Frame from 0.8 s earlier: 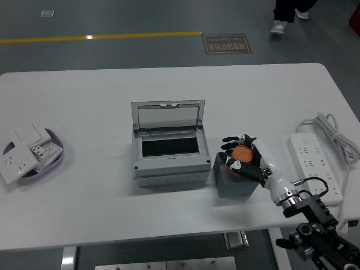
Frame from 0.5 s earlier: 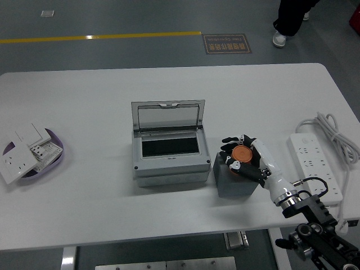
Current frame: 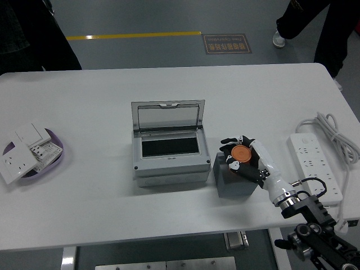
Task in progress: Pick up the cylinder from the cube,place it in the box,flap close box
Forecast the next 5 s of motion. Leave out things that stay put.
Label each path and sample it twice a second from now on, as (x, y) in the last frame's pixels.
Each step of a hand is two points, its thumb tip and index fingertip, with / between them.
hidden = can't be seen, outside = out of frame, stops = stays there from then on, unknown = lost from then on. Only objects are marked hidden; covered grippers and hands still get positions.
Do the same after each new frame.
orange cylinder: (239, 159) (239, 153) (215, 135) (182, 129) (173, 131) (176, 133) (181, 143) (170, 146) (167, 148) (165, 147) (163, 145)
black and white robot hand: (225, 150)/(221, 142) (225, 144)/(221, 137) (201, 132)/(195, 124) (165, 133)/(162, 117) (154, 137)/(152, 117) (156, 137)/(152, 119) (155, 140)/(149, 124) (160, 109)/(155, 90) (164, 89)/(160, 70) (162, 98)/(161, 82) (163, 114)/(162, 99)
human hand on the left: outside (69, 6)/(76, 13) (115, 64)/(108, 84) (147, 104)/(131, 132) stops
human hand on the right: outside (169, 39)/(170, 43) (181, 76)/(192, 91) (189, 102)/(206, 125) (189, 102)/(206, 126) (189, 102)/(206, 125) (189, 101)/(206, 125) (199, 103)/(205, 128) (179, 147)/(161, 151) (182, 130)/(179, 144) (190, 103)/(207, 131)

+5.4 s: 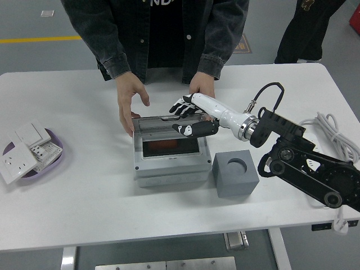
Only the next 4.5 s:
transparent hinged box lid: (169, 123) (171, 143) stops
black and white robot hand: (173, 125)/(170, 111) (175, 137)/(172, 125) (216, 107)/(210, 95) (276, 80)/(274, 66) (311, 69)/(311, 54) (303, 74)/(307, 61) (317, 79)/(326, 61) (328, 78)/(338, 62) (325, 77)/(334, 61) (323, 77)/(331, 62)
human hand on the left: (148, 105)/(133, 134) (143, 106)/(129, 132) (76, 45)/(64, 70) outside outside outside outside outside outside outside
human hand on the right: (191, 102)/(207, 127) (191, 110)/(211, 131) (157, 71)/(167, 79) outside outside outside outside outside outside outside

